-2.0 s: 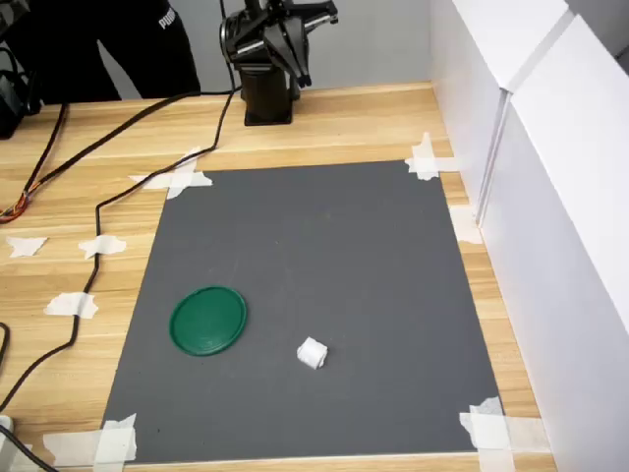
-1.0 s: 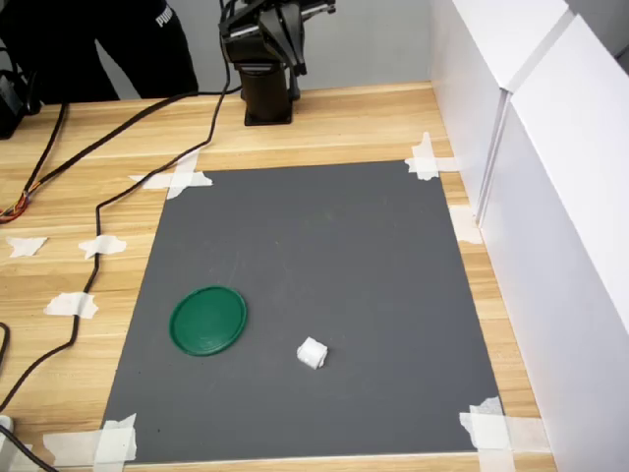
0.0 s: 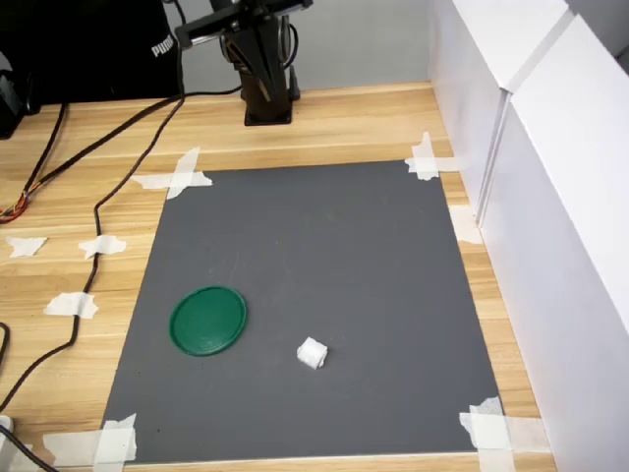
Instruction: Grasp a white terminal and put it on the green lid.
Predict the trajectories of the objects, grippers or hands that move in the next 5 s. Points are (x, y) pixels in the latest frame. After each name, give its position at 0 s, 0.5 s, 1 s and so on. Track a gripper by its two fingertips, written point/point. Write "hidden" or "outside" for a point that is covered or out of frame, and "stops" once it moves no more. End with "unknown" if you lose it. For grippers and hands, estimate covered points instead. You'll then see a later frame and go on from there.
gripper: (275, 102)/(274, 102) (265, 103)/(204, 123) (290, 160)/(221, 188) (310, 226)/(249, 264) (328, 265)/(273, 306) (332, 297)/(285, 340) (340, 316)/(292, 359) (332, 329)/(282, 371) (340, 328)/(292, 371) (335, 331)/(291, 371) (329, 337)/(297, 365)

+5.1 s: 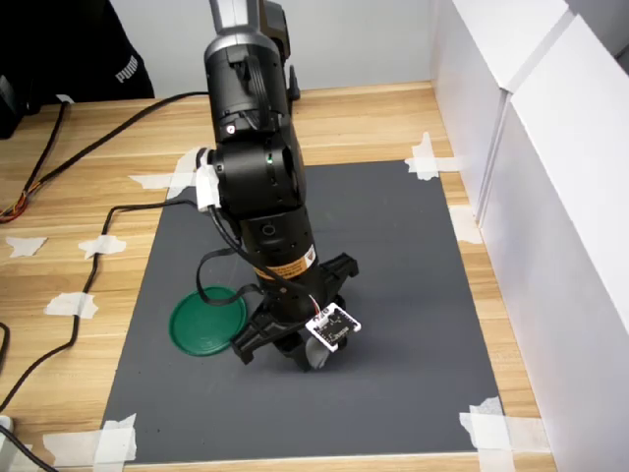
white terminal: (317, 352) (289, 325) (260, 299) (233, 280) (215, 295) (196, 309) (198, 312) (205, 312) stops
gripper: (325, 340)/(301, 362) (322, 332)/(302, 349) (292, 290)/(267, 307) (239, 267)/(215, 279) (190, 280)/(164, 291) (200, 301)/(177, 315) (212, 303)/(190, 318) (216, 301)/(195, 316) (224, 292)/(181, 319) (196, 200)/(162, 205) (217, 129)/(217, 129)

